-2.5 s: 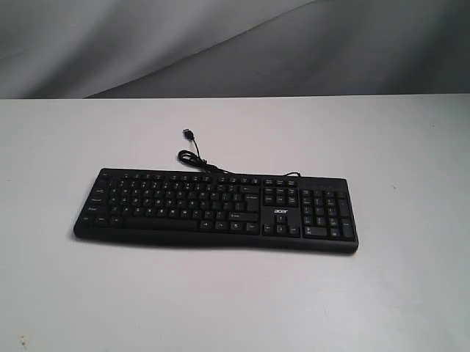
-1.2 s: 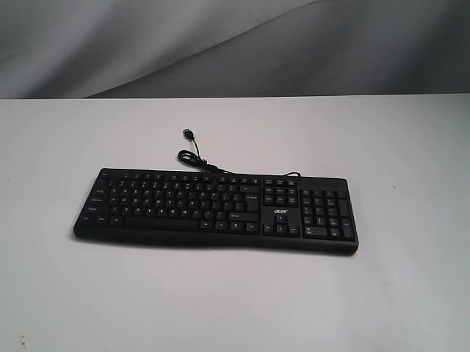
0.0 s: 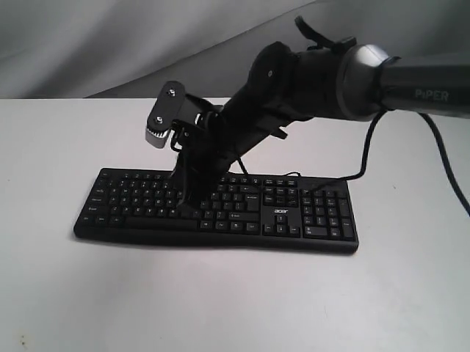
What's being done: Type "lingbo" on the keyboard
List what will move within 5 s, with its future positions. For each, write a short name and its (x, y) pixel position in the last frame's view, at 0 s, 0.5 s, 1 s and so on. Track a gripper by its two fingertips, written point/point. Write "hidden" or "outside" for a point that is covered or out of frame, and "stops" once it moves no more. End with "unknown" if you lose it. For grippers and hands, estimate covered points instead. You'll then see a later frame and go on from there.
robot's right gripper: (173, 182)/(173, 182) (200, 192)/(200, 192) (201, 201)/(201, 201) (201, 204)/(201, 204) (183, 184)/(183, 184) (185, 193)/(185, 193) (187, 194)/(187, 194) (172, 197)/(172, 197) (166, 211)/(166, 211) (167, 214)/(167, 214) (159, 190)/(159, 190)

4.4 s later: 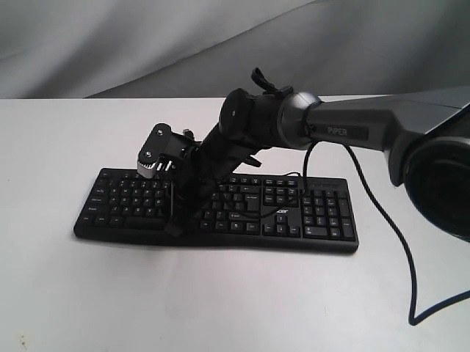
robot's right gripper: (167, 212)/(167, 212) (163, 196)/(163, 196) (155, 193)/(155, 193) (156, 196)/(156, 196) (153, 199)/(153, 199) (157, 197)/(157, 197) (155, 208)/(155, 208) (155, 205)/(155, 205) (156, 209)/(156, 209) (190, 183)/(190, 183) (197, 187)/(197, 187)

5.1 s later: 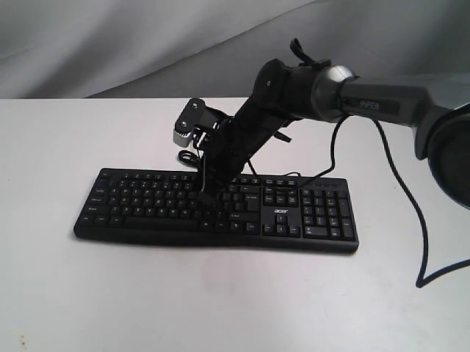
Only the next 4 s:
robot's right gripper: (196, 187)/(196, 187) (198, 193)/(198, 193) (194, 173)/(194, 173) (194, 36)/(194, 36) outside outside outside outside outside

